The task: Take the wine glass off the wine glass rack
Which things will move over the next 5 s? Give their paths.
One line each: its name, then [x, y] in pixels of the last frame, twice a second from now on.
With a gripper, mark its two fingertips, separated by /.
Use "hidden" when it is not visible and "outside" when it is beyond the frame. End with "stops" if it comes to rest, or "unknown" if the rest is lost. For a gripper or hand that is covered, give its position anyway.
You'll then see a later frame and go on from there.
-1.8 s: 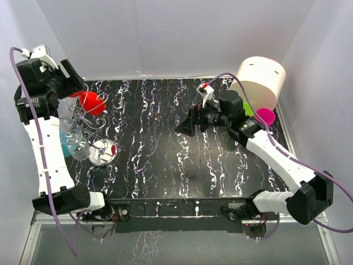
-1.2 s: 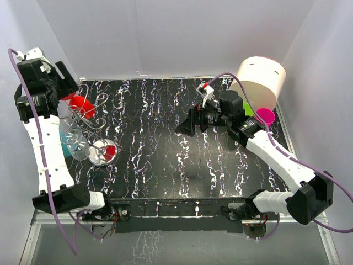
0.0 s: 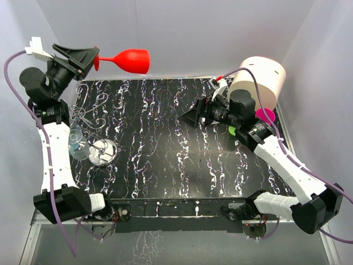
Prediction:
red plastic wine glass: [126, 61] [148, 88] [158, 101] [165, 106] [204, 126] [228, 132] [225, 127] [222, 125] stops
robot's left gripper: [96, 57]/[98, 49] [121, 83]/[120, 76] [130, 91]/[129, 86] [131, 97]/[134, 90] [120, 94]/[130, 91] [120, 97]/[131, 93] [116, 96]/[129, 91] [112, 95]/[125, 89] [95, 102]/[114, 93] [60, 134]/[87, 125] [55, 141]/[84, 133]
robot's right gripper: [178, 117]/[191, 111] [176, 101]/[181, 97] [172, 99]/[171, 100] [172, 104]/[172, 104] [208, 131]/[208, 131] [221, 129]/[222, 129] [216, 126]/[217, 126] [212, 125]/[217, 124] [201, 112]/[219, 110] [184, 127]/[201, 120] [182, 128]/[198, 119]

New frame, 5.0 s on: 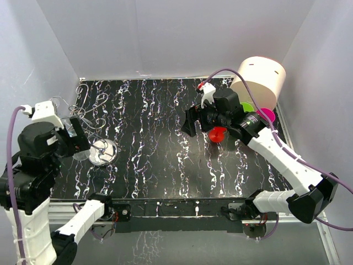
short clear goblet: [77, 144] [77, 144] [77, 144] [77, 144] [77, 144] [77, 144] [76, 146] [75, 144] [73, 142] [71, 139] [77, 137]
robot's left gripper: [56, 140]/[84, 133] [59, 134]/[84, 129] [62, 135]/[84, 132] [64, 135]/[82, 132] [64, 135]/[82, 132] [65, 135]/[81, 132] [62, 138]/[79, 135] [56, 138]/[73, 133] [53, 136]/[70, 131] [55, 131]/[72, 126] [62, 127]/[78, 123]

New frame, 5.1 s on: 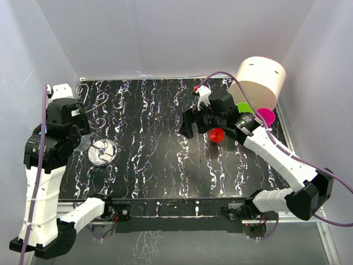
short clear goblet: [77, 136] [84, 139] [91, 141] [105, 139] [118, 134] [125, 130] [130, 129] [141, 135] [176, 145] [226, 148] [247, 146]
robot's left gripper: [63, 127]/[79, 123] [69, 127]/[85, 124] [74, 130]/[89, 128] [87, 132]/[100, 127] [100, 127]/[110, 122] [104, 124]/[112, 118] [109, 125]/[114, 119] [108, 130]/[116, 119] [100, 135]/[112, 124] [100, 135]/[114, 124] [95, 136]/[110, 126]
robot's right gripper: [179, 131]/[195, 122] [179, 131]/[195, 122] [175, 131]/[190, 123] [162, 132]/[171, 129] [145, 136]/[149, 137] [138, 130]/[139, 133] [137, 127]/[137, 129] [141, 131]/[141, 131] [177, 150]/[178, 150] [223, 142]/[224, 142] [253, 142]/[254, 142]

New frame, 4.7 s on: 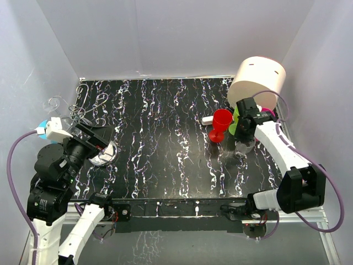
short clear goblet: [244, 146] [249, 147] [254, 148] [260, 148] stops
robot's left gripper: [98, 136]/[112, 125] [92, 135]/[107, 125] [93, 134]/[108, 124] [89, 131]/[106, 122] [75, 126]/[96, 116] [64, 137]/[89, 126] [58, 143]/[83, 130] [56, 129]/[83, 117] [69, 90]/[97, 83] [52, 80]/[78, 71] [27, 102]/[56, 90]
robot's right gripper: [238, 141]/[239, 142] [255, 144]/[256, 145] [255, 141]/[259, 145] [256, 126]/[267, 135] [220, 107]/[238, 112] [161, 127]/[176, 122] [121, 160]/[134, 151] [124, 158]/[137, 148] [142, 150]/[156, 140] [145, 148]/[159, 138] [147, 151]/[160, 140]

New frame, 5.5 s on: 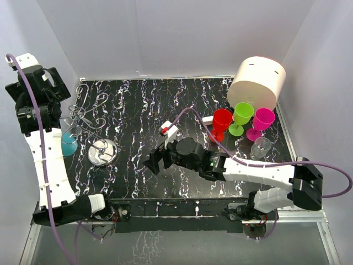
tall clear champagne flute: [66, 120] [66, 120] [66, 120] [66, 120] [65, 120] [64, 119] [62, 118] [62, 109] [62, 117] [60, 122] [54, 115]
robot's left gripper: [30, 103]/[56, 91] [35, 110]/[59, 97] [38, 108]/[59, 97] [41, 110]/[59, 100] [43, 109]/[57, 101] [41, 106]/[55, 98] [40, 104]/[54, 96] [43, 97]/[57, 90] [46, 101]/[60, 94] [39, 109]/[54, 101] [29, 105]/[43, 96]

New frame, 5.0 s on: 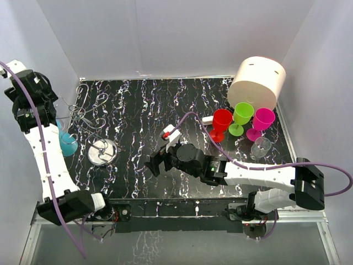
tall clear champagne flute: [54, 115] [74, 86] [104, 64] [127, 79] [144, 94] [149, 99] [173, 99] [204, 124] [233, 152] [245, 147] [245, 146]
robot's left gripper: [29, 104]/[43, 95] [45, 72]/[58, 66] [69, 55]/[77, 50] [98, 74]/[101, 68] [111, 85]/[112, 80] [115, 94]/[116, 87] [114, 97]/[118, 91] stops
robot's right gripper: [145, 162]/[160, 148] [146, 159]/[162, 146] [157, 129]/[175, 121] [156, 97]/[168, 96] [159, 96]/[162, 98] [163, 100]/[163, 101] [183, 101]/[183, 101] [208, 139]/[208, 139] [230, 148]/[231, 148] [239, 141]/[240, 141] [241, 140]/[242, 140]

